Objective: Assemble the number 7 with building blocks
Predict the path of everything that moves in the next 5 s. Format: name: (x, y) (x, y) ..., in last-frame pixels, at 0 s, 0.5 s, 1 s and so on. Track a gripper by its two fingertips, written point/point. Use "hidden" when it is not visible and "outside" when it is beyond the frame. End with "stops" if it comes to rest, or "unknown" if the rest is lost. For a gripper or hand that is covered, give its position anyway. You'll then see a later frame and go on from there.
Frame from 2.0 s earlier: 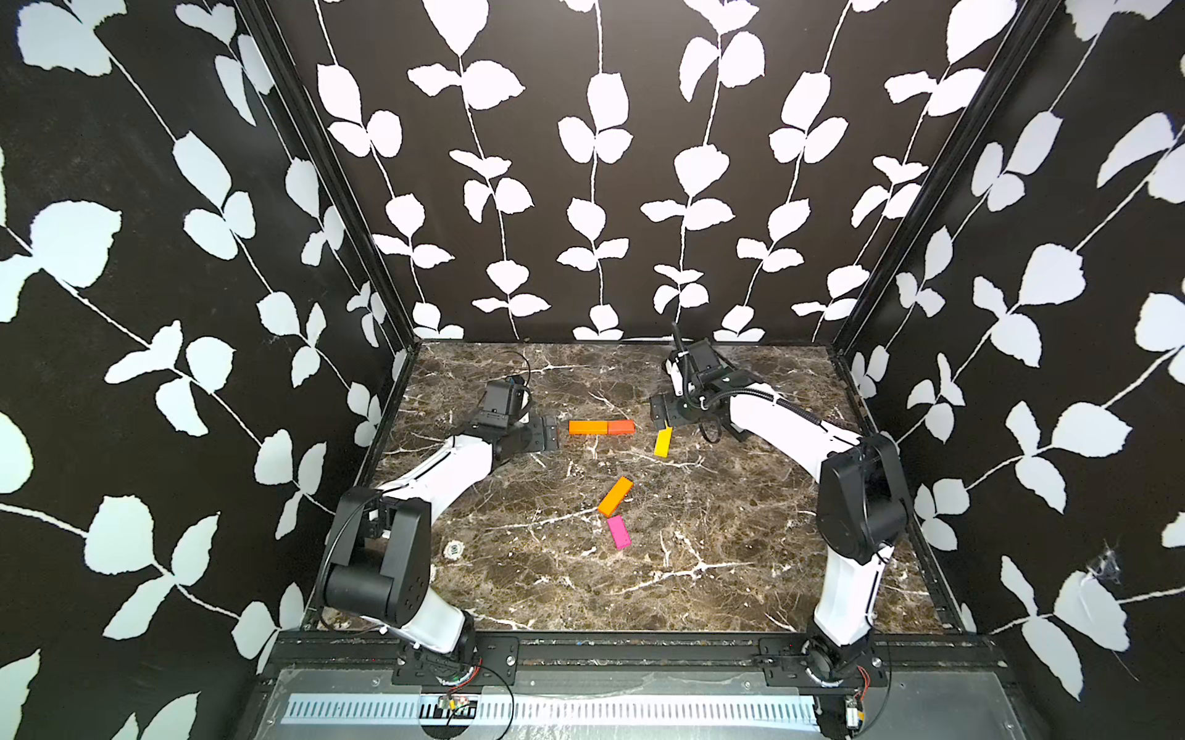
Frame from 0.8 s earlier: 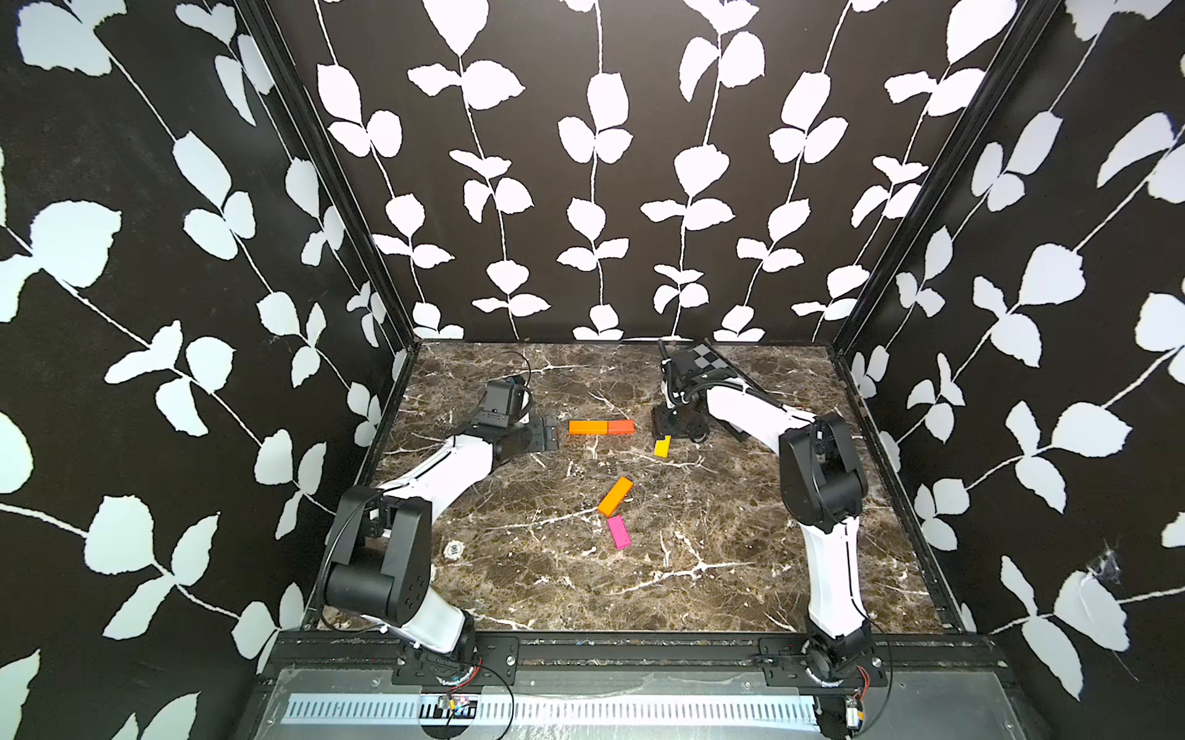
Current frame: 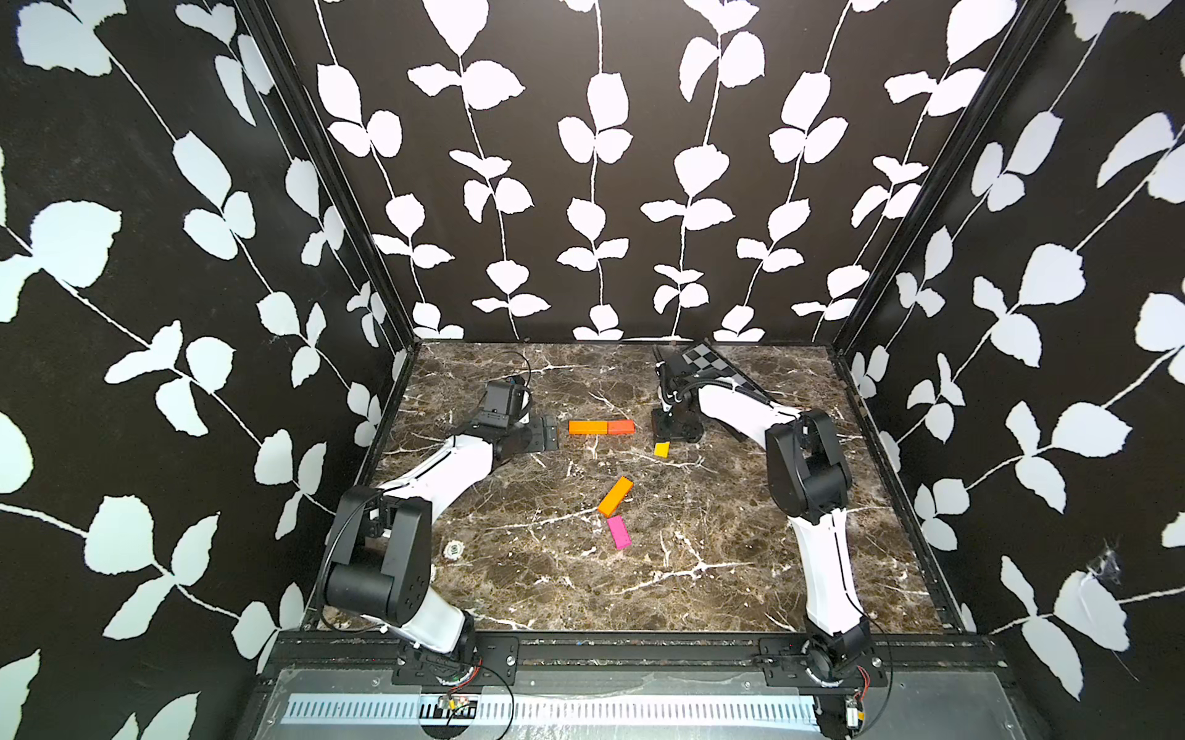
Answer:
yellow block: (665, 440) (665, 440) (660, 440) (652, 438) (648, 437) stops
right gripper: (655, 440)/(674, 438) (655, 440)/(674, 440) (651, 440)/(669, 440) (645, 438)/(662, 438) (641, 438)/(657, 438) stops

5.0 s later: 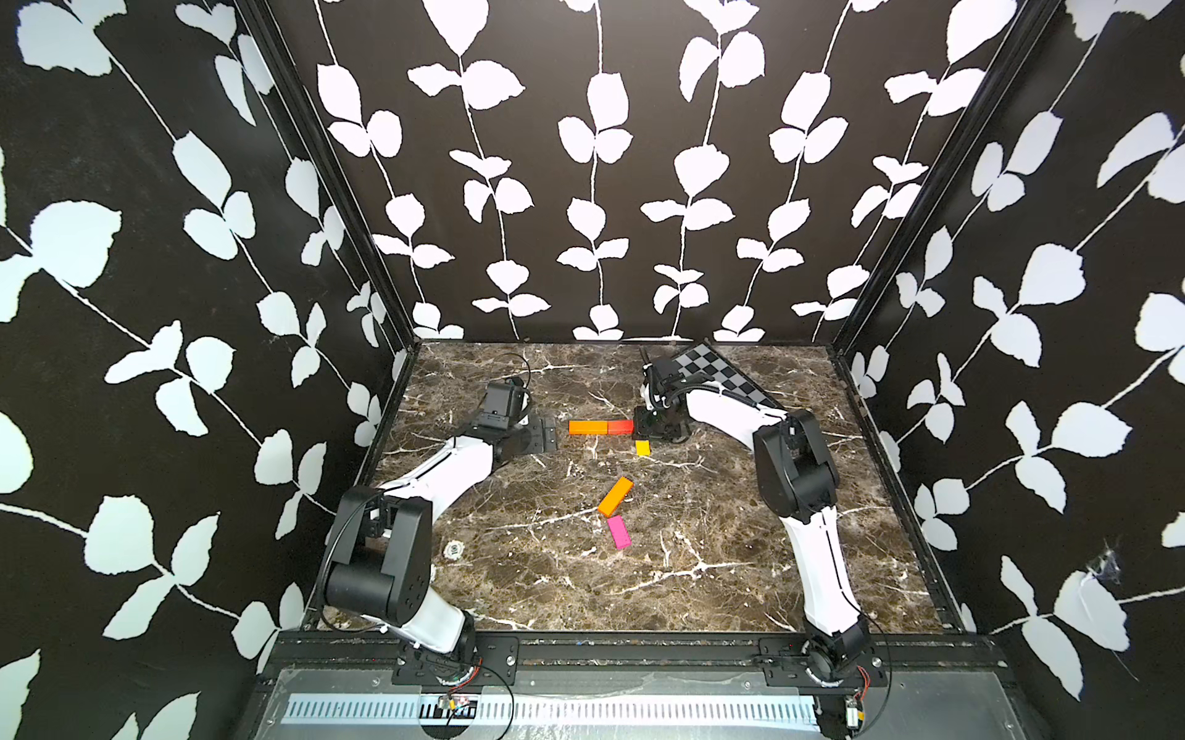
left gripper: (556, 450)/(556, 427) (556, 450)/(556, 427) (556, 450)/(556, 427) (556, 450)/(556, 427) (557, 450)/(557, 427) (559, 453)/(559, 427) (562, 458)/(563, 425) (564, 463)/(566, 424) (578, 475)/(587, 442) (589, 482)/(602, 451) (599, 491)/(615, 462)
right gripper: (633, 438)/(650, 438) (633, 438)/(650, 438) (633, 438)/(650, 438) (631, 438)/(648, 438) (629, 438)/(649, 438) (632, 441)/(649, 434) (639, 446)/(649, 428) (647, 450)/(648, 421) (673, 466)/(673, 434) (692, 485)/(690, 451) (691, 502)/(689, 466)

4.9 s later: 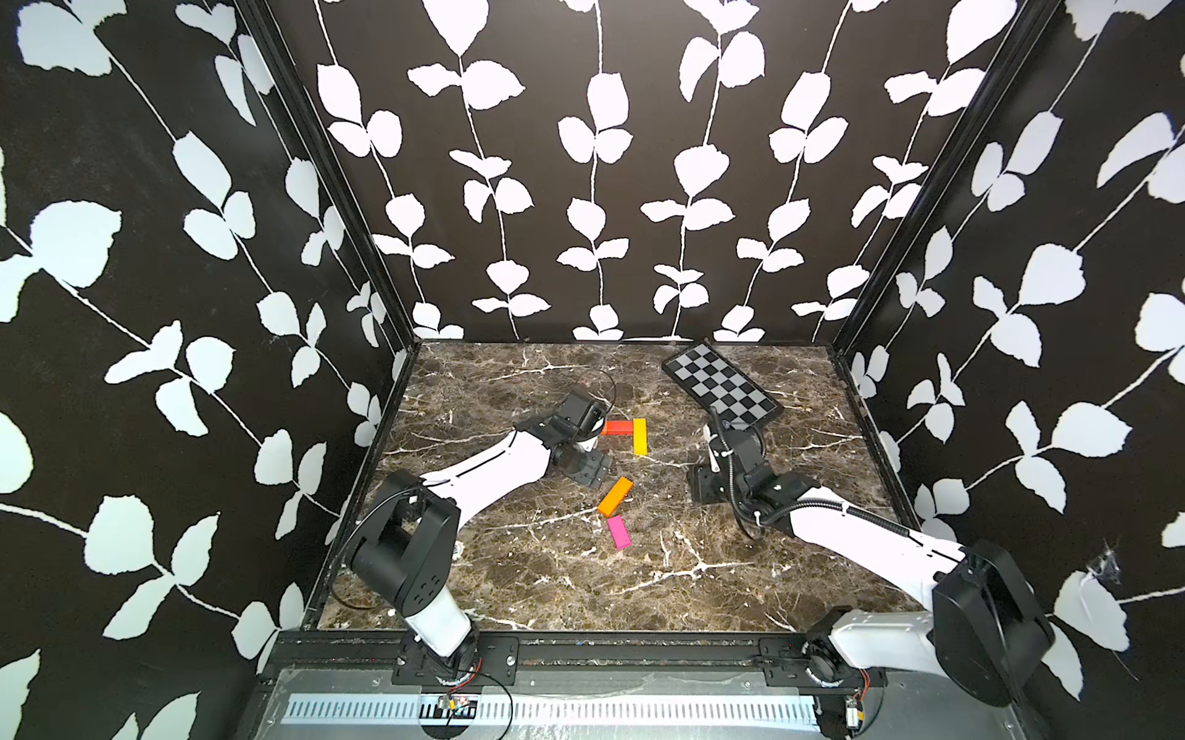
left gripper: (598, 488)/(613, 459) (605, 499)/(621, 473) (610, 508)/(627, 485) (613, 511)/(628, 490) (620, 505)/(609, 492) (622, 504)/(609, 492) (625, 501)/(611, 491) (633, 497)/(617, 489) (639, 494)/(623, 487) (615, 471)/(611, 448) (578, 461)/(581, 423)
right gripper: (691, 501)/(689, 466) (693, 503)/(691, 467) (694, 503)/(693, 468) (694, 503)/(693, 468) (694, 503)/(693, 468) (694, 503)/(693, 468) (695, 504)/(694, 469) (694, 504)/(693, 470) (691, 503)/(691, 469) (667, 497)/(668, 464) (634, 493)/(638, 466)

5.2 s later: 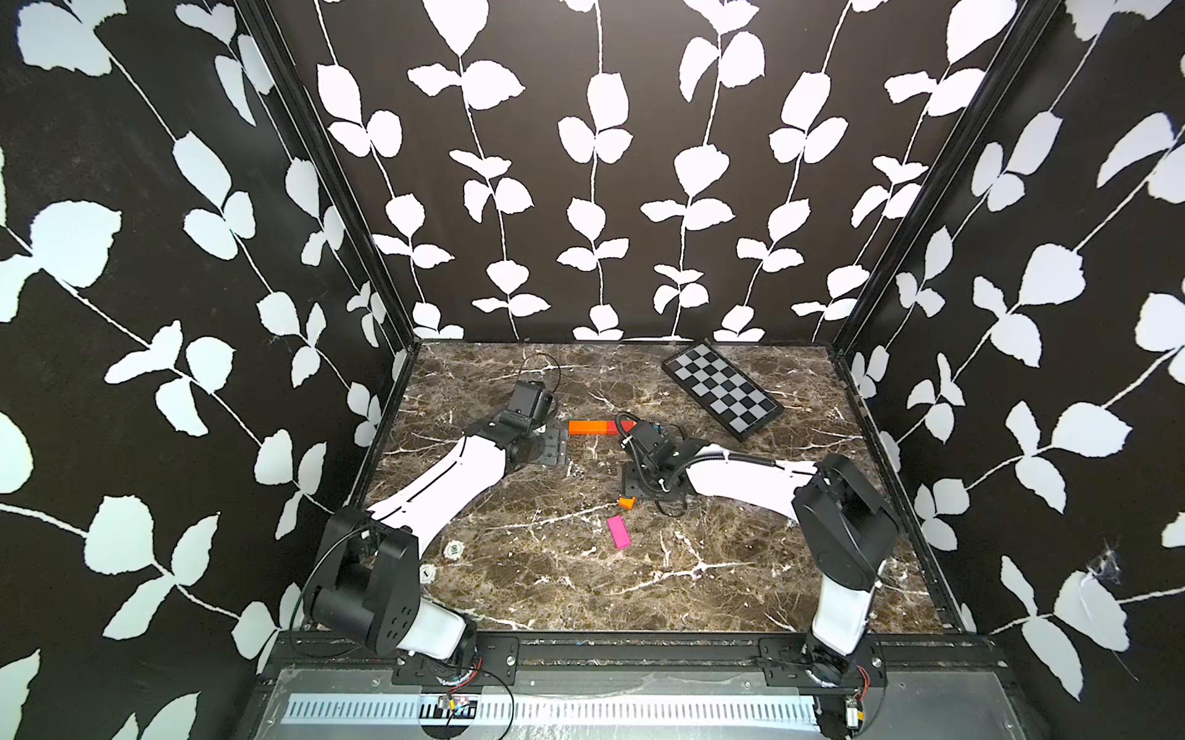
right gripper: (622, 494)/(628, 470) (620, 496)/(637, 489) (624, 496)/(644, 492) (629, 489)/(649, 487) (629, 487)/(650, 485) stops

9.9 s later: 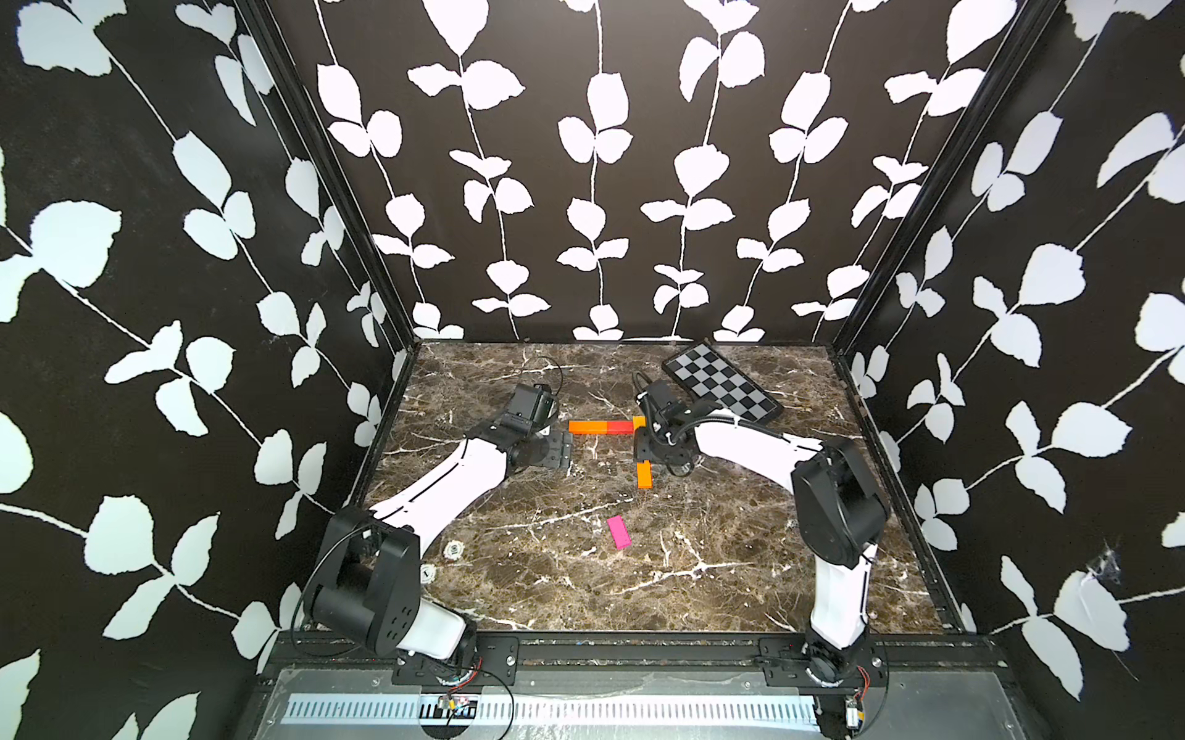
right gripper: (635, 459)/(654, 459) (633, 433)/(652, 433) (630, 439)/(650, 439) stops

